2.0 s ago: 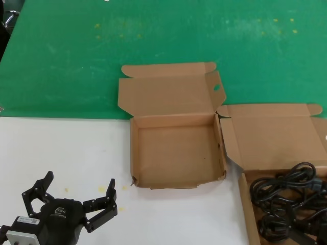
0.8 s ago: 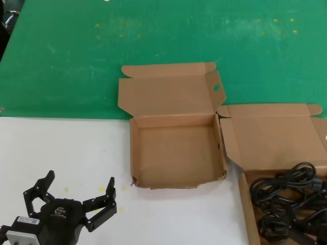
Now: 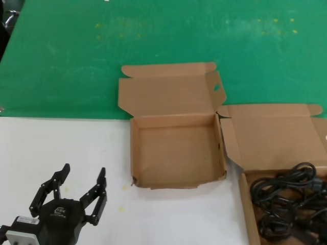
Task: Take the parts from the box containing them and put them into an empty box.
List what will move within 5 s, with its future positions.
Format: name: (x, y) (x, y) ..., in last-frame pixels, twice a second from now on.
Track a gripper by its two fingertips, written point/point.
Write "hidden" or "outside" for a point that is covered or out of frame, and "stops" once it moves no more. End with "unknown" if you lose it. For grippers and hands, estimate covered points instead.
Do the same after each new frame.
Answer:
bundled black power cord: (285, 184) (285, 184) (285, 184) (285, 184) (285, 184) (285, 184) (285, 184) (285, 185) (285, 180) (274, 153) (264, 125)
left gripper: (67, 164)/(104, 168) (75, 165)/(97, 167) (83, 165)/(90, 166) stops
right gripper: (290, 206)/(326, 194) (281, 214)/(314, 189) (273, 222)/(301, 184) (272, 221)/(293, 175) (273, 219)/(286, 166) (274, 215)/(280, 160) (275, 207)/(280, 167) (275, 195)/(277, 178) (276, 184)/(277, 177) (268, 157)/(269, 150) (260, 131)/(261, 124)

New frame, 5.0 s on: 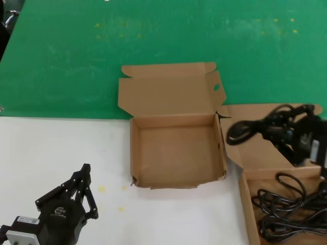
bundled black power cord: (264, 125) (219, 124) (193, 134) (186, 145) (179, 151) (167, 157) stops
left gripper: (85, 165)/(89, 165) (85, 165)/(89, 165) (85, 165)/(89, 165) (85, 165)/(89, 165) (85, 165)/(89, 165) (85, 165)/(89, 165) (85, 165)/(89, 165) (85, 165)/(89, 165) (85, 165)/(89, 165) (81, 165)/(92, 166) (72, 165)/(99, 168)
right gripper: (260, 131)/(261, 124) (215, 130)/(217, 122) (189, 139)/(190, 132) (183, 150)/(185, 143) (184, 153)/(185, 139) (186, 153)/(186, 128) (184, 133)/(200, 86) (208, 94)/(256, 54) (239, 93)/(293, 80) (247, 103)/(301, 97) (251, 114)/(305, 108)

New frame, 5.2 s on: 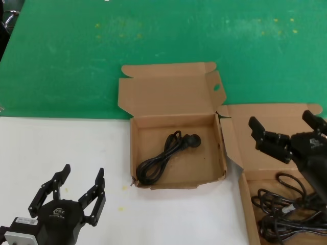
left gripper: (68, 165)/(102, 169) (60, 168)/(104, 173) (52, 172)/(105, 177) (44, 175)/(107, 181) stops
right gripper: (252, 118)/(307, 112) (261, 140)/(313, 134) (270, 162)/(320, 156) (279, 183)/(326, 178) (285, 199)/(326, 194) (286, 202)/(326, 197) stops

